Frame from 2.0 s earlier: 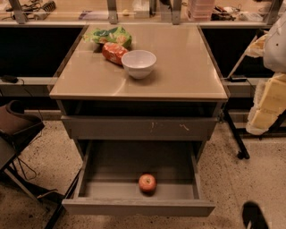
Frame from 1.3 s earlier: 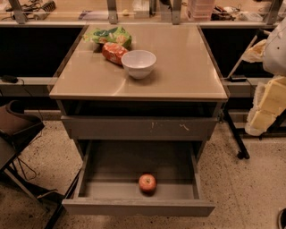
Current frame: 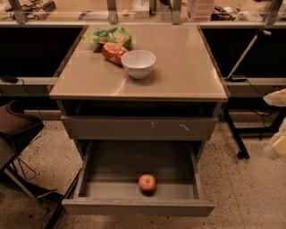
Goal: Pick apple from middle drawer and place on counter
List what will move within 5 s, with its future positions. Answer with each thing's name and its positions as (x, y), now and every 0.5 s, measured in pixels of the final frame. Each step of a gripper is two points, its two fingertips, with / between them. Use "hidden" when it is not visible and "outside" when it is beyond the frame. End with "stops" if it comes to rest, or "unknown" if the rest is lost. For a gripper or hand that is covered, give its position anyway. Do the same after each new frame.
robot gripper with yellow padded fingers: (269, 153)/(265, 98) (271, 154)/(268, 100) outside outside (245, 197)/(256, 127) (212, 199)/(231, 134) (201, 201)/(222, 137) (179, 209)/(205, 151) (165, 208)/(193, 155) (155, 202)/(184, 153) (146, 197)/(175, 151)

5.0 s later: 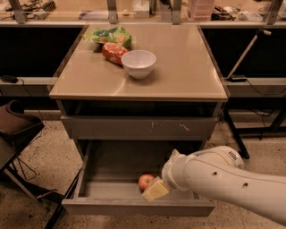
robot gripper with yellow padded fingers: (146, 197)/(175, 151) (142, 187)/(172, 148) (138, 177)/(170, 144) (134, 172)/(167, 144) (132, 176)/(164, 150) (129, 182)/(160, 160) (128, 184)/(159, 164) (131, 188)/(158, 169) (132, 188)/(156, 172) (134, 187)/(153, 174) (135, 186)/(151, 177)

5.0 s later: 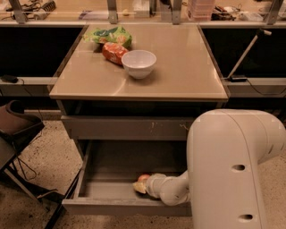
red apple: (146, 183) (150, 173) (158, 156) (165, 128) (174, 106) (174, 105) (175, 103) (178, 93) (188, 62) (187, 55) (189, 66)
robot gripper with yellow padded fingers: (135, 186)/(151, 177) (139, 177)/(155, 167) (147, 159)/(164, 149) (152, 130)/(170, 121) (159, 108)/(177, 100) (160, 106)/(178, 99) (160, 104)/(178, 97) (163, 93)/(181, 87) (173, 61)/(191, 55) (172, 53)/(190, 48) (175, 63)/(192, 58)

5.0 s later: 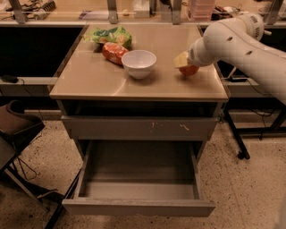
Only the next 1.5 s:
robot gripper with yellow padded fingers: (175, 63)/(192, 58) (176, 65)/(192, 59) (176, 65)/(194, 59) (169, 66)/(199, 55)

